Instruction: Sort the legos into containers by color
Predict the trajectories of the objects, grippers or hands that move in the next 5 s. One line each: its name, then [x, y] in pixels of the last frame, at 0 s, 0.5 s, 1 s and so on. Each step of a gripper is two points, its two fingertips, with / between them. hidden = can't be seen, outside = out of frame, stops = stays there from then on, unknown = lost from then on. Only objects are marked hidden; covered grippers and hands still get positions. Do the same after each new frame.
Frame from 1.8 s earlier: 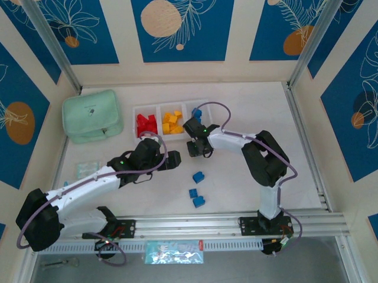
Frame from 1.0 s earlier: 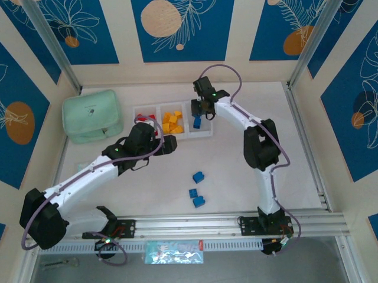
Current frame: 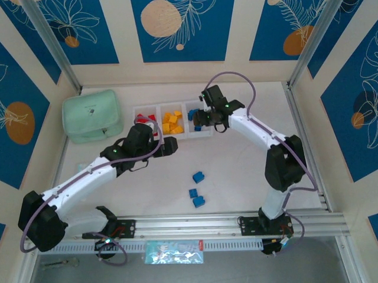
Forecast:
blue lego brick: [198, 177] [198, 177] [198, 177] [198, 177] [199, 175] [200, 174] hidden [198, 116] [201, 120] stops
robot's left gripper: [156, 147]/[175, 144] [161, 160]/[180, 158] [160, 163]/[179, 160] [156, 163]/[175, 160] [156, 163]/[175, 160] [155, 162]/[174, 159] [150, 149]/[170, 145] [150, 146]/[168, 141] [150, 145]/[169, 140] [151, 158]/[170, 154] [147, 174]/[165, 170]
robot's right gripper: [198, 121]/[209, 119] [197, 150]/[209, 146] [194, 162]/[208, 158] [192, 175]/[207, 169] [195, 177]/[205, 173] [197, 163]/[205, 160] [196, 122]/[205, 121] [192, 110]/[202, 108] [194, 115]/[207, 112] [195, 146]/[210, 142] [192, 184]/[206, 178]

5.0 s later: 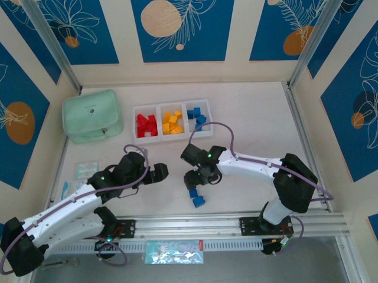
square blue lego brick: [193, 193] [193, 193] hidden hidden hidden [194, 122] stops
robot's left gripper: [147, 174]/[165, 170] [145, 177]/[163, 171] [145, 177]/[163, 171] [149, 166]/[168, 163] [152, 155]/[171, 151] [153, 153]/[172, 149] [147, 165]/[166, 162] [142, 178]/[160, 175] [143, 179]/[161, 176] [143, 180]/[161, 176] [147, 169]/[165, 166]
robot's right gripper: [192, 184]/[206, 178] [189, 193]/[200, 189] [193, 188]/[198, 186] [195, 148]/[201, 147] [196, 117]/[201, 117] [195, 116]/[206, 114] [197, 151]/[211, 146] [197, 196]/[214, 189] [192, 203]/[208, 197] [196, 201]/[204, 197] [198, 165]/[207, 163]

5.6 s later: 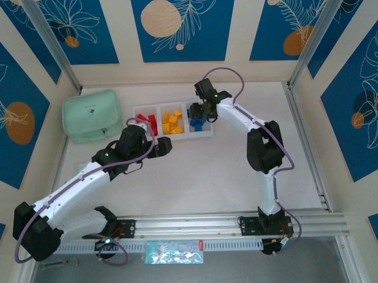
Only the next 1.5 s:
robot's left gripper: [149, 147]/[168, 143] [124, 137]/[144, 131] [100, 143]/[122, 141] [111, 138]/[131, 138]
robot's right gripper: [195, 114]/[206, 114] [212, 109]/[232, 109] [245, 137]/[265, 140] [240, 133]/[259, 133]

